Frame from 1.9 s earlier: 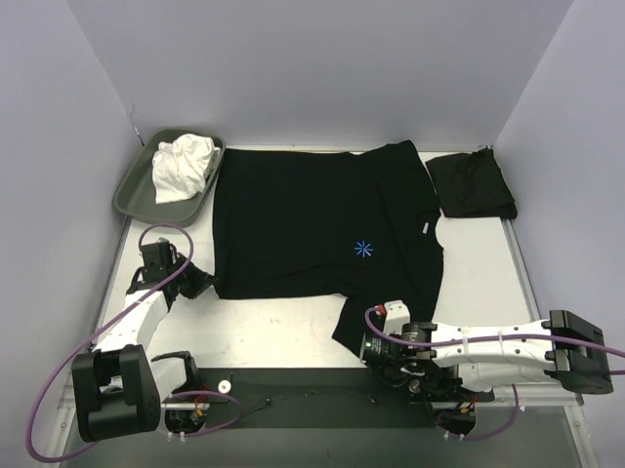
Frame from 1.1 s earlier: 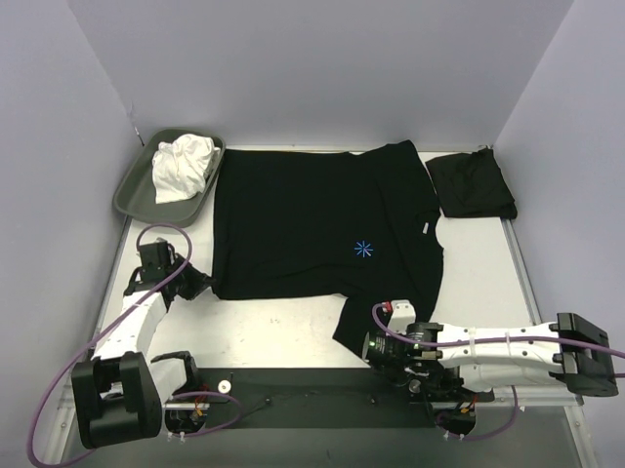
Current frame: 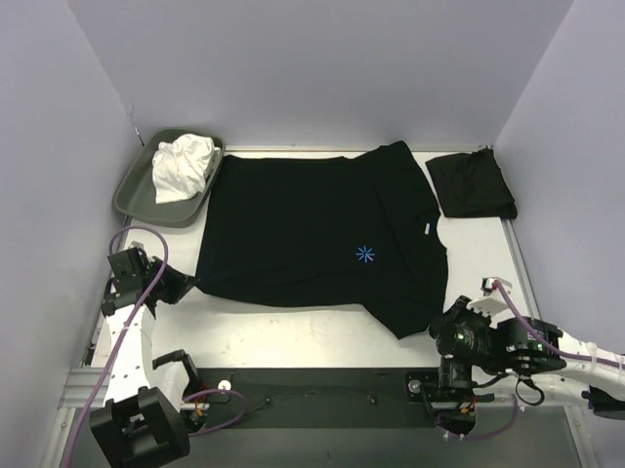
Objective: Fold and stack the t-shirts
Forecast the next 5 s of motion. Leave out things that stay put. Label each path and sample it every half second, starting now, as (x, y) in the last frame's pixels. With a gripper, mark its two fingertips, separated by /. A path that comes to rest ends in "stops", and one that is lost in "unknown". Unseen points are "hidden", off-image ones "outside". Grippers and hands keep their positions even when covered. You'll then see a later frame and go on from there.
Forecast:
black t-shirt with blue star logo: (328, 235) (328, 225) (328, 229) (326, 228) (326, 227) (328, 226) (329, 225) (330, 224) stops
left gripper: (198, 279)/(196, 283) (199, 274)/(197, 278) (205, 267)/(204, 271) (209, 263)/(207, 267) (207, 262)/(205, 266) (201, 264)/(199, 268) (200, 265)/(198, 269) (201, 261)/(199, 264) (205, 251)/(203, 255) (209, 245)/(207, 249) (209, 245)/(207, 249)
right gripper: (433, 324)/(435, 329) (450, 284)/(451, 290) (439, 276)/(441, 281) (427, 272)/(429, 278) (427, 272)/(429, 277) (436, 273)/(438, 278) (441, 263)/(443, 268) (439, 245)/(441, 250) (435, 229)/(437, 233) (427, 217)/(430, 220) (408, 205)/(411, 209)

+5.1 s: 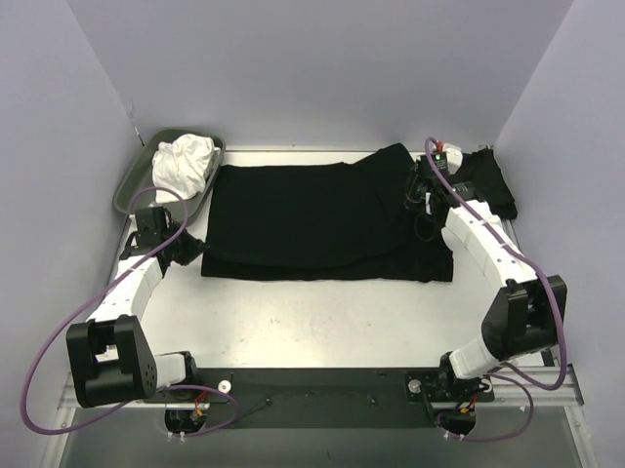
left gripper: (209, 245)/(207, 249) (209, 246)/(207, 250) (212, 243)/(209, 250) (217, 232)/(205, 254) (229, 233)/(213, 254) (240, 235)/(220, 254) (239, 238)/(219, 255) (235, 240)/(216, 257) (240, 241)/(222, 259) (250, 239)/(231, 259) (254, 233)/(236, 253)
right gripper: (405, 203)/(408, 207) (394, 200)/(398, 203) (388, 194)/(394, 198) (378, 191)/(399, 205) (345, 217)/(366, 224) (311, 243)/(334, 243) (294, 247)/(318, 246) (287, 234)/(311, 234) (290, 225)/(315, 225) (298, 241)/(321, 241) (308, 264)/(331, 264)

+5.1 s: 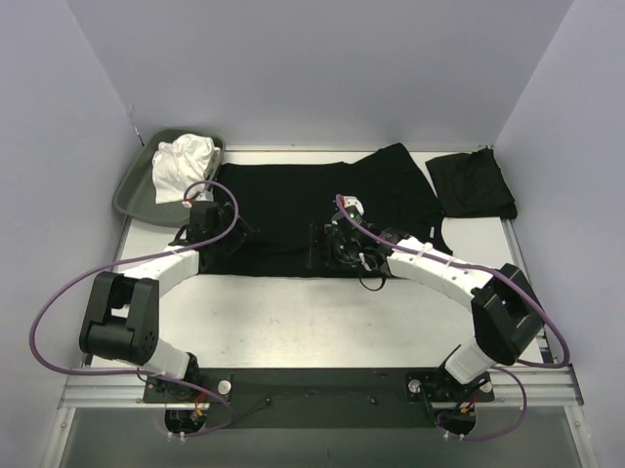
black t-shirt with blue star logo: (328, 217) (328, 217) (328, 217) (328, 218) (328, 222) (327, 225) (326, 241) (324, 257) stops
left gripper: (255, 232)/(236, 252) (257, 239)/(239, 257) (253, 232)/(236, 251) (249, 226)/(233, 246) (254, 243)/(238, 261) (259, 260)/(243, 276) (256, 287)/(240, 300) (254, 298)/(237, 311) (264, 279)/(247, 293) (273, 262)/(255, 276) (271, 260)/(253, 275)
right gripper: (310, 267)/(332, 267) (308, 273)/(330, 272) (313, 276)/(335, 276) (321, 279)/(342, 279) (329, 281)/(351, 282) (337, 284)/(359, 284) (340, 307)/(361, 307) (344, 321)/(363, 323) (359, 298)/(380, 305) (376, 280)/(397, 286) (379, 279)/(400, 286)

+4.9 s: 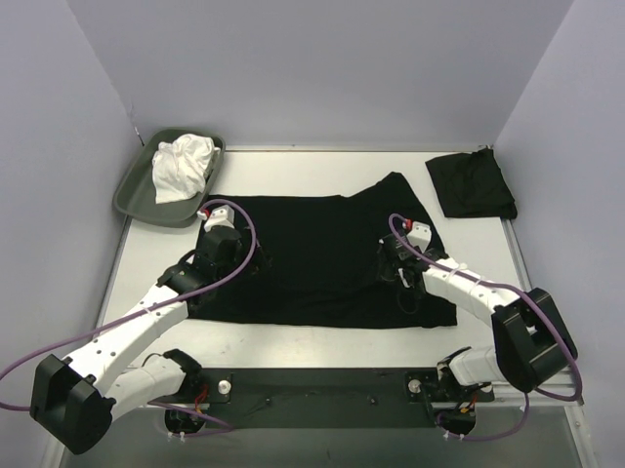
black t-shirt with blue star logo: (324, 257) (324, 257) (324, 257) (324, 257) (324, 257) (324, 257) (324, 262) (325, 276) (325, 291) (325, 297) (325, 297)
left gripper: (271, 260)/(254, 275) (270, 261)/(252, 275) (269, 262)/(251, 276) (269, 262)/(250, 277) (268, 259)/(247, 272) (269, 255)/(243, 264) (266, 272)/(240, 280) (265, 294)/(240, 303) (264, 316)/(240, 325) (254, 300)/(229, 313) (236, 248)/(207, 268)
right gripper: (380, 279)/(401, 286) (368, 274)/(390, 279) (351, 263)/(373, 267) (333, 253)/(357, 255) (348, 252)/(372, 257) (365, 255)/(388, 262) (364, 270)/(388, 276) (367, 285)/(391, 290) (371, 299)/(394, 304) (376, 271)/(401, 279) (384, 203)/(410, 217)

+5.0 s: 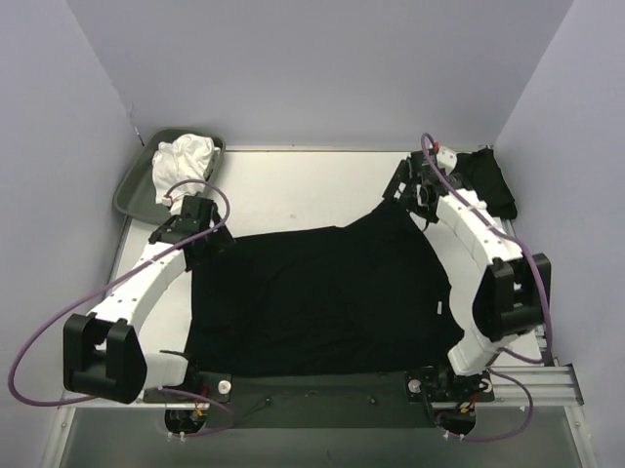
black t-shirt with blue star logo: (325, 297) (325, 297) (325, 297) (325, 296) (325, 296) (325, 296) (325, 296) (325, 296) (324, 299) (322, 304) (320, 317)
left gripper: (234, 243)/(205, 263) (206, 242)/(175, 275) (207, 239)/(186, 261) (203, 237)/(197, 244) (208, 238)/(203, 244) (213, 239)/(209, 244) (213, 239)/(209, 244) (213, 239)/(209, 244) (217, 241)/(213, 246) (219, 246)/(215, 250) (205, 268)/(202, 273)
right gripper: (385, 197)/(411, 211) (379, 195)/(407, 209) (377, 200)/(404, 211) (377, 196)/(402, 206) (375, 195)/(399, 205) (373, 194)/(397, 203) (379, 191)/(395, 199) (382, 198)/(387, 201) (389, 212)/(394, 216) (397, 233)/(402, 237) (407, 285)/(420, 292)

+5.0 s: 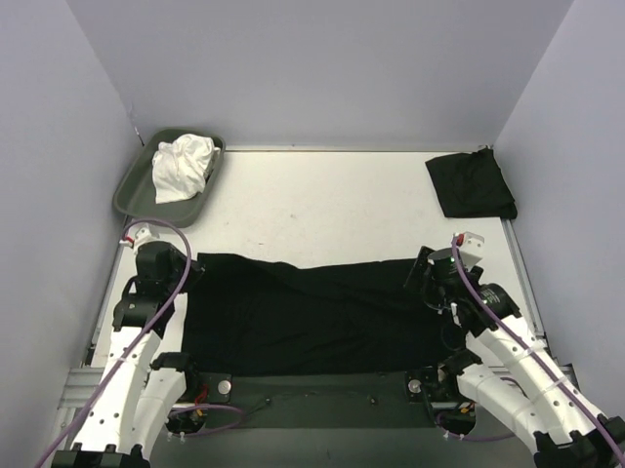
black t-shirt with blue star logo: (320, 317) (322, 318) (322, 318) (322, 318) (322, 318) (322, 318) (322, 317) (321, 312) (322, 309) (323, 305) (323, 302)
left gripper: (205, 268)/(202, 273) (211, 270)/(207, 275) (218, 269)/(213, 274) (223, 267)/(218, 273) (225, 267)/(220, 273) (225, 268)/(220, 274) (223, 266)/(218, 271) (210, 250)/(206, 255) (201, 248)/(198, 253) (193, 246)/(190, 251) (186, 245)/(183, 250)
right gripper: (407, 286)/(420, 292) (400, 279)/(414, 286) (412, 289)/(427, 297) (415, 300)/(431, 309) (420, 303)/(435, 312) (426, 302)/(436, 310) (431, 291)/(436, 297) (435, 236)/(439, 241) (434, 226)/(438, 231) (433, 216)/(437, 221) (433, 207)/(436, 213)

